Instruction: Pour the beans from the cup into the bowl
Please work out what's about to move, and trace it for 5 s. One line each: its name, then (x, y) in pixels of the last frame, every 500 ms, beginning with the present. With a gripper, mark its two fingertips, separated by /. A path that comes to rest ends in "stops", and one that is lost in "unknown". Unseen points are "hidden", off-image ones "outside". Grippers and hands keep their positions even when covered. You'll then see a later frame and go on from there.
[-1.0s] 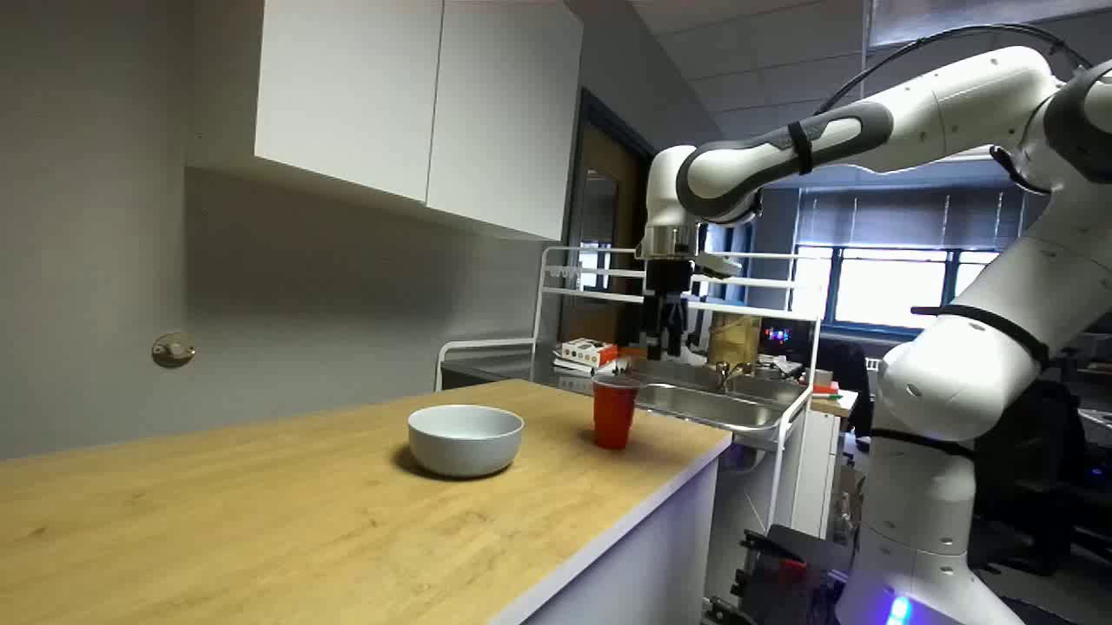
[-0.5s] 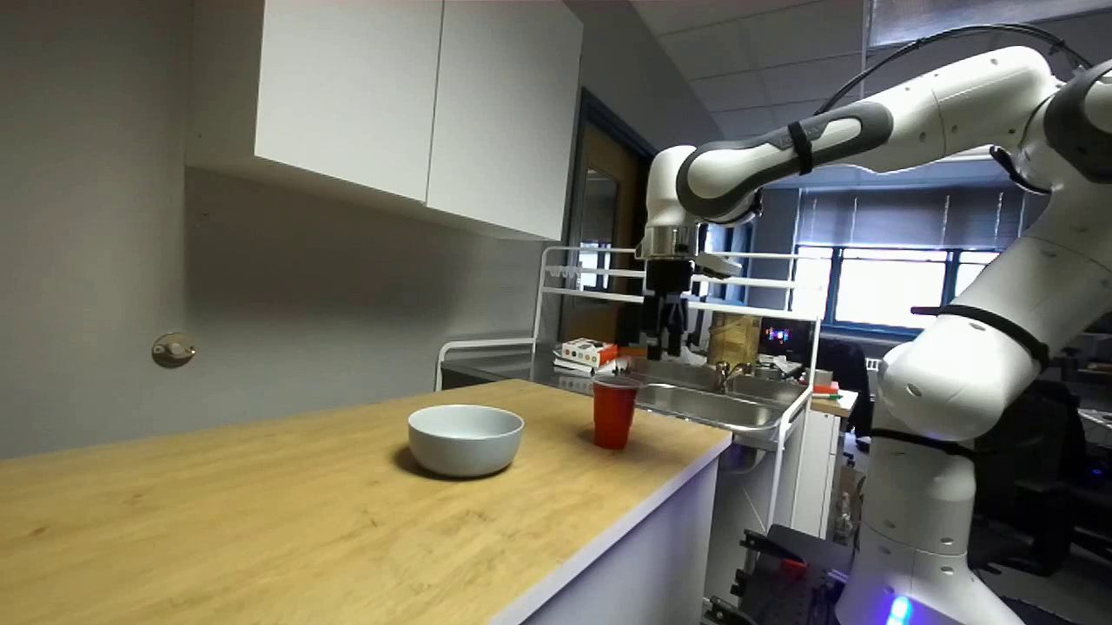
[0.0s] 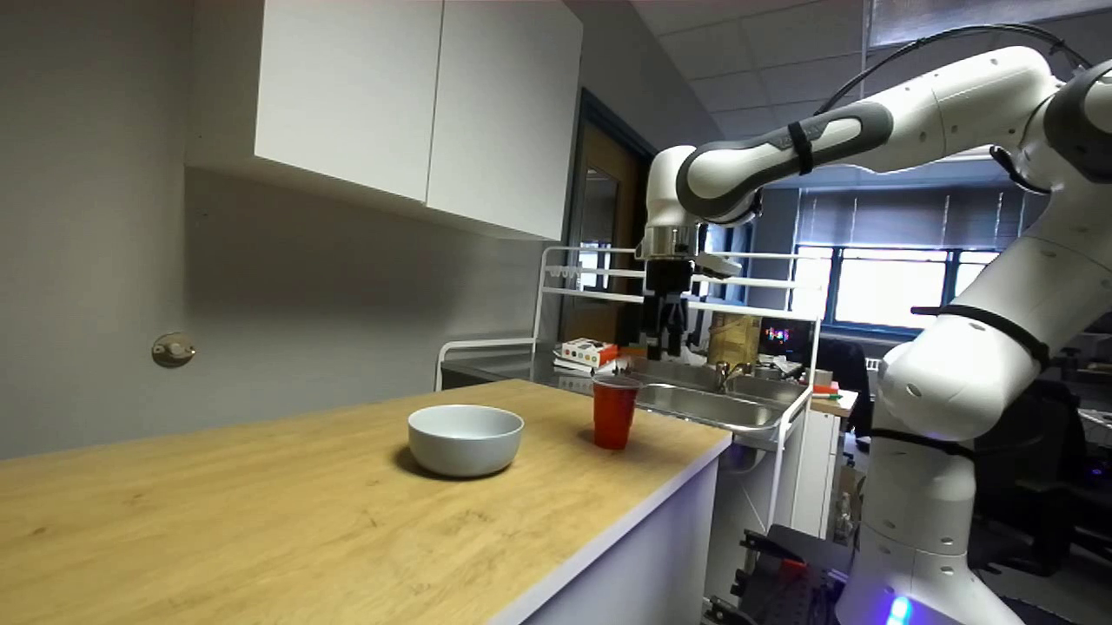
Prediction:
red plastic cup: (613, 411) (613, 411) (613, 411) (613, 411) (613, 411) (607, 406) (599, 398) (591, 390) (572, 371) (554, 371) (549, 392)
gripper: (671, 354)/(653, 359) (666, 357)/(645, 361) (662, 371)/(634, 375) (654, 388)/(621, 390) (655, 398)/(623, 400) (647, 402)/(635, 402) (639, 394)/(638, 395) (612, 376)/(609, 376) (586, 347)/(584, 347) (566, 347)/(565, 347) (562, 366)/(561, 367)

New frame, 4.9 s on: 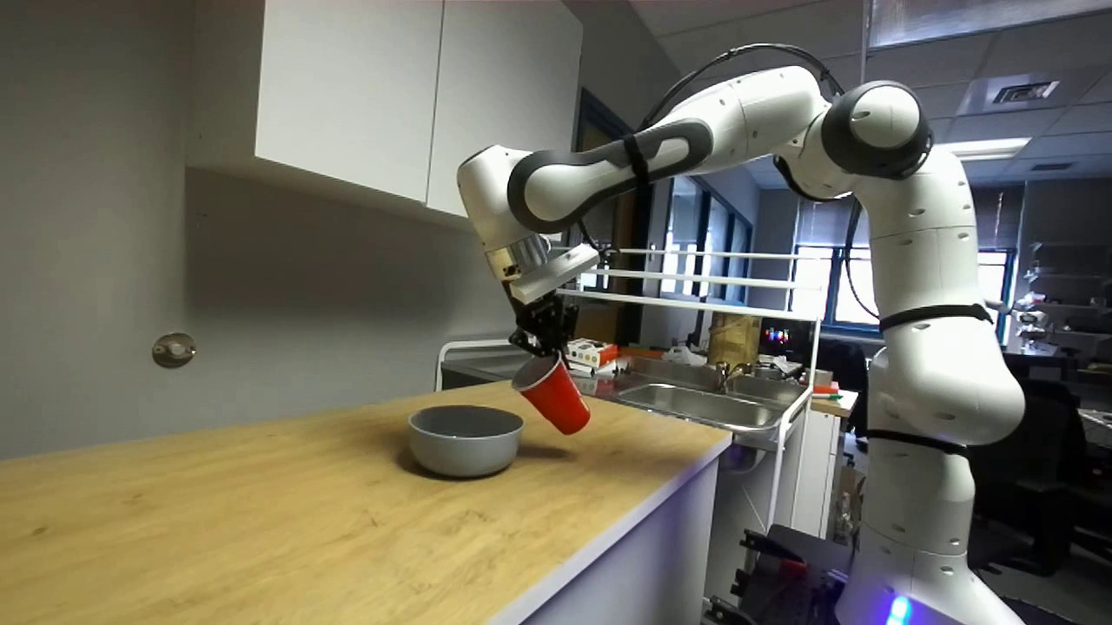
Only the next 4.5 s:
red plastic cup: (551, 392) (540, 386) (529, 381) (519, 374) (504, 360) (495, 343) (495, 325) (499, 314) (501, 304) (506, 292)
gripper: (561, 367)/(560, 367) (569, 353)/(568, 355) (547, 345)/(546, 347) (522, 349)/(521, 351) (501, 337)/(500, 339) (490, 321)/(489, 323) (485, 304)/(484, 306) (487, 298)/(486, 299) (487, 289)/(486, 290) (492, 278)/(491, 279)

